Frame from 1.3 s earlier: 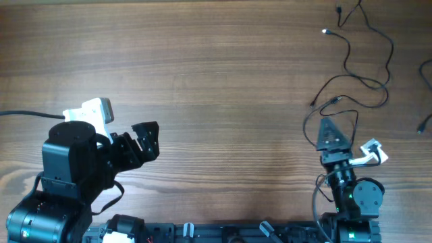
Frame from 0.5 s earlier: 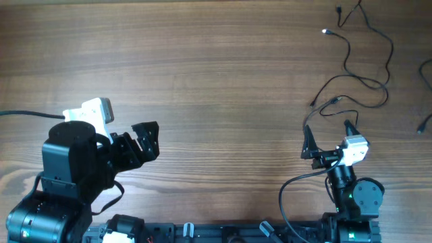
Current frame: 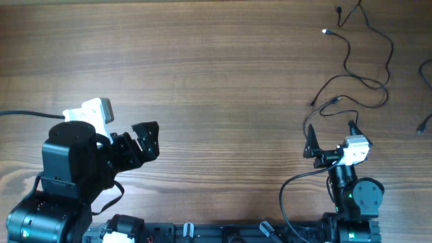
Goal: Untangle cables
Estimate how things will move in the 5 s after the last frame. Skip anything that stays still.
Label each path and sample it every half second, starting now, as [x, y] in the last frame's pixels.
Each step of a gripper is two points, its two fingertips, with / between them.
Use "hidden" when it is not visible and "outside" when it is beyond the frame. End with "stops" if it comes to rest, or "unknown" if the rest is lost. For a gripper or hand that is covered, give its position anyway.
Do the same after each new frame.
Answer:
robot's left gripper: [119, 134]/[156, 125] [119, 134]/[156, 125] [119, 134]/[156, 125] [119, 134]/[156, 125] [118, 135]/[156, 125] [80, 170]/[119, 160] [85, 222]/[123, 216] [93, 242]/[129, 235] [93, 239]/[127, 232] [70, 171]/[102, 159] [102, 140]/[128, 127]

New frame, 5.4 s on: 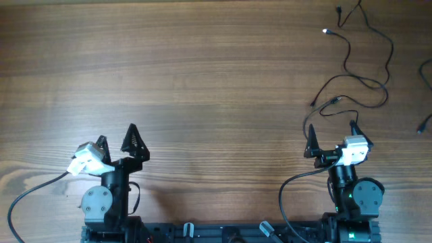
robot's left gripper: [104, 136]/[132, 125] [111, 133]/[143, 126] [114, 132]/[149, 129] [118, 130]/[154, 131] stops
robot's right gripper: [311, 125]/[350, 121] [311, 125]/[350, 121] [311, 125]/[350, 121] [311, 125]/[350, 121] [311, 125]/[350, 121] [311, 125]/[350, 121] [310, 125]/[348, 122] [307, 126]/[345, 122] [303, 127]/[340, 121] [305, 126]/[343, 121] [308, 126]/[346, 121]

